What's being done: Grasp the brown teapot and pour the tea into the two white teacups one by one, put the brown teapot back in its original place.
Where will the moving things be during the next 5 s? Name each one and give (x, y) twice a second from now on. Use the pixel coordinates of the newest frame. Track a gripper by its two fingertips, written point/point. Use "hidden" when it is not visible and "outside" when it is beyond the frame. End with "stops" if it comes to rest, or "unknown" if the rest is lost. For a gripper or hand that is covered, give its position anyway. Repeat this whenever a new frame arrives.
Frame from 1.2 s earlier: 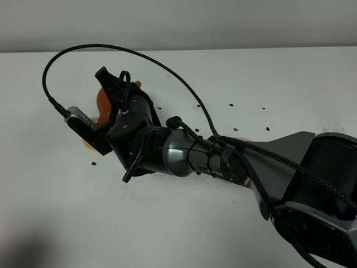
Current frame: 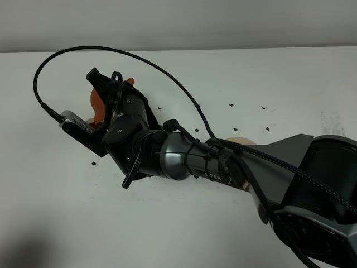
brown teapot: (110, 101) (109, 101) (108, 99) (105, 103) (84, 128) (83, 163) (95, 162) (110, 132) (216, 117) (239, 142) (239, 151)
black robot gripper: (126, 83)/(132, 89) (123, 82)/(130, 88) (122, 80)/(129, 85) (122, 91)/(128, 95) (107, 135)/(110, 127) (107, 173)/(110, 164) (118, 173)/(121, 165) (131, 146)/(136, 138) (229, 138)/(236, 133) (250, 164)/(257, 159) (250, 173)/(257, 167)

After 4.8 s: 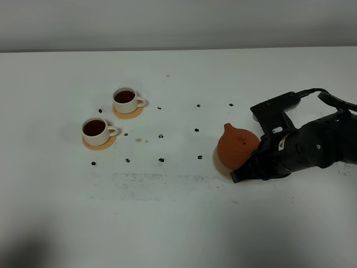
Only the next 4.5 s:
black robot gripper: (250, 171)/(257, 166) (250, 175)/(257, 169) (243, 176)/(265, 164) outside outside outside outside outside outside outside

